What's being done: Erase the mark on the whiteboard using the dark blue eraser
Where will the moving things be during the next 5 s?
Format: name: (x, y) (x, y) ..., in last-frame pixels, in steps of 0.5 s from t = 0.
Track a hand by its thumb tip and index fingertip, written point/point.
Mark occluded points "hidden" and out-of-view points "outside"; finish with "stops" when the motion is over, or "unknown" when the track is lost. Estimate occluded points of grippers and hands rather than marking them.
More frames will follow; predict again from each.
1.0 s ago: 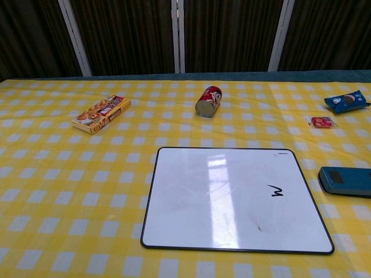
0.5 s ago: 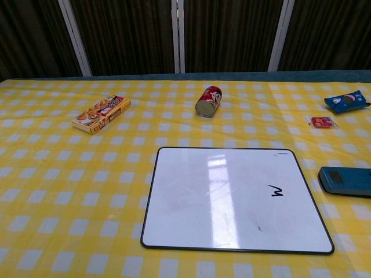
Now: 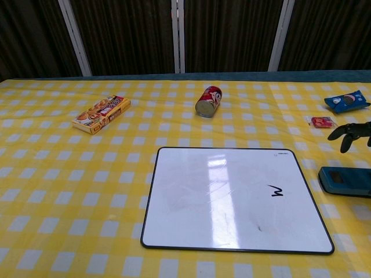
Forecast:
dark blue eraser: (352, 182) (352, 182) (350, 181) (326, 174) (282, 164) (283, 179) (283, 209) (284, 183) (284, 190) (283, 205) (288, 184)
right robot hand: (370, 192)/(328, 139) (358, 194)/(326, 152) (352, 193)/(329, 161) (327, 186)/(312, 162) (283, 174)/(269, 154) (287, 189)/(277, 174) (290, 221)/(280, 205) (284, 193)/(286, 179) (281, 201)/(288, 185) (280, 219)/(287, 201) (283, 194)/(292, 179)

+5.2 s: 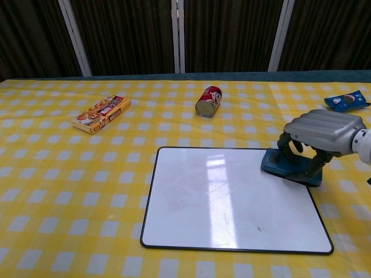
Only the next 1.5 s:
dark blue eraser: (292, 167) (318, 158) (333, 167) (332, 169)
right robot hand: (286, 176)/(296, 162) (315, 166)/(322, 153) (345, 173)/(332, 139) (362, 171)/(323, 106)

